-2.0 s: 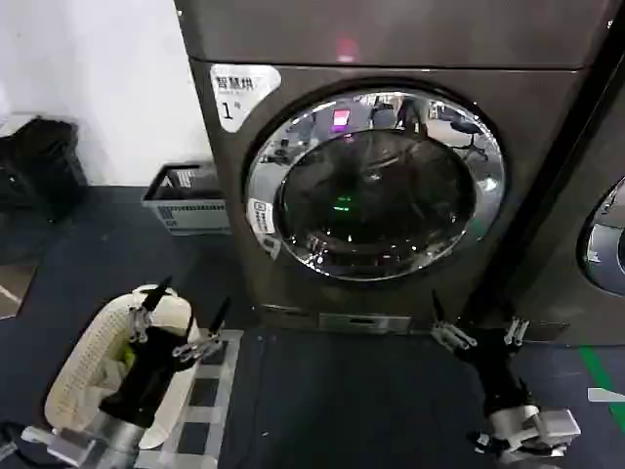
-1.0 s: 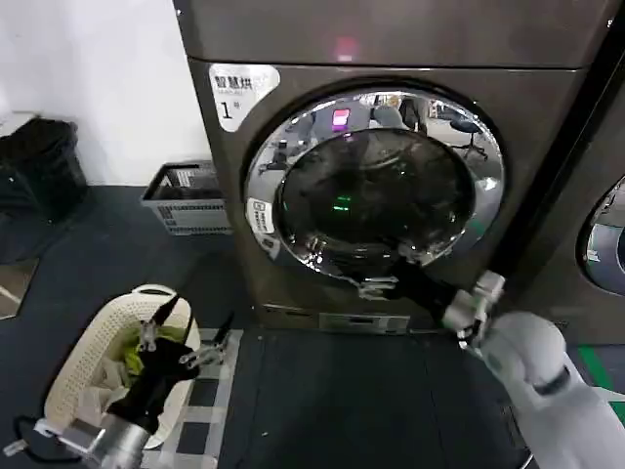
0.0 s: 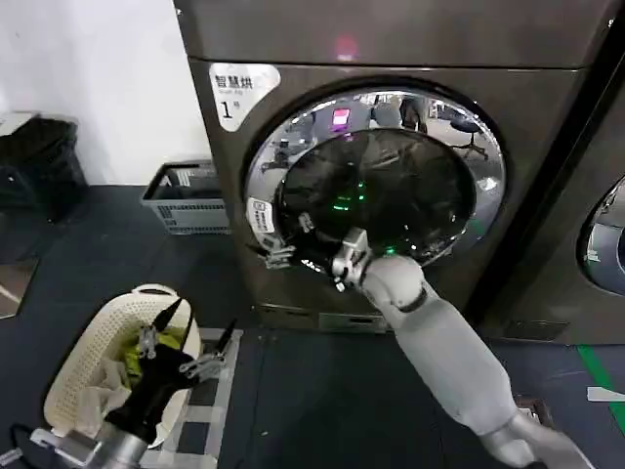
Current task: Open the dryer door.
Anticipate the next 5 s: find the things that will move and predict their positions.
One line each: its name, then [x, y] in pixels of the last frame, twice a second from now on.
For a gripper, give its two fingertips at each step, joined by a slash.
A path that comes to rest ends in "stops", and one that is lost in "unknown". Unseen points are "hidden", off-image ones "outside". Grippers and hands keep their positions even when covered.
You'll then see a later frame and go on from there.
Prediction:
round chrome-rimmed dryer door: [375, 185] [374, 188] [374, 201] [381, 228] [397, 251] [410, 263] [443, 285] [487, 299] [529, 303] [566, 302] [579, 285]
left gripper: [182, 298]/[236, 319] [178, 297]/[230, 317] [155, 282]/[206, 297] [166, 244]/[211, 259] [223, 223]/[255, 247] [292, 249]/[320, 289] [354, 278]/[376, 331] [411, 294]/[432, 352] [468, 300]/[492, 359] [517, 301]/[544, 361] [533, 288]/[561, 345]
right gripper: [246, 245]/[284, 207] [237, 256]/[272, 214] [253, 306]/[276, 245] [282, 375]/[292, 301] [319, 429]/[318, 343] [397, 388]/[394, 316] [495, 351]/[508, 291] outside outside outside outside

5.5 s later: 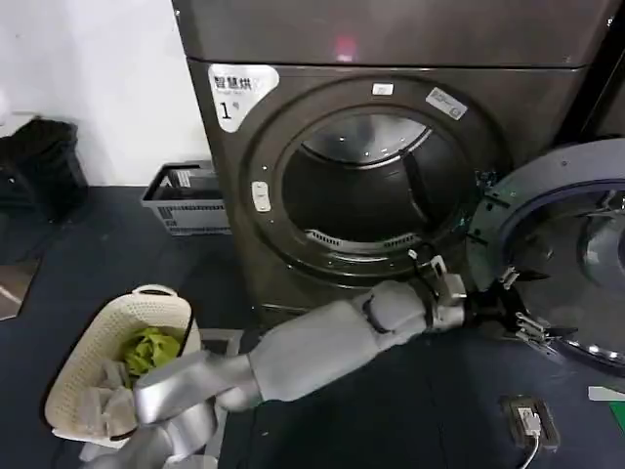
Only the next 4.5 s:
left gripper: [550, 276]/[578, 329] [565, 279]/[597, 337] [564, 278]/[597, 338] [489, 267]/[520, 323] [387, 284]/[416, 336] [283, 309]/[302, 360] [190, 324]/[201, 378] [137, 332]/[141, 387] [120, 336]/[120, 390] [113, 339]/[111, 391]

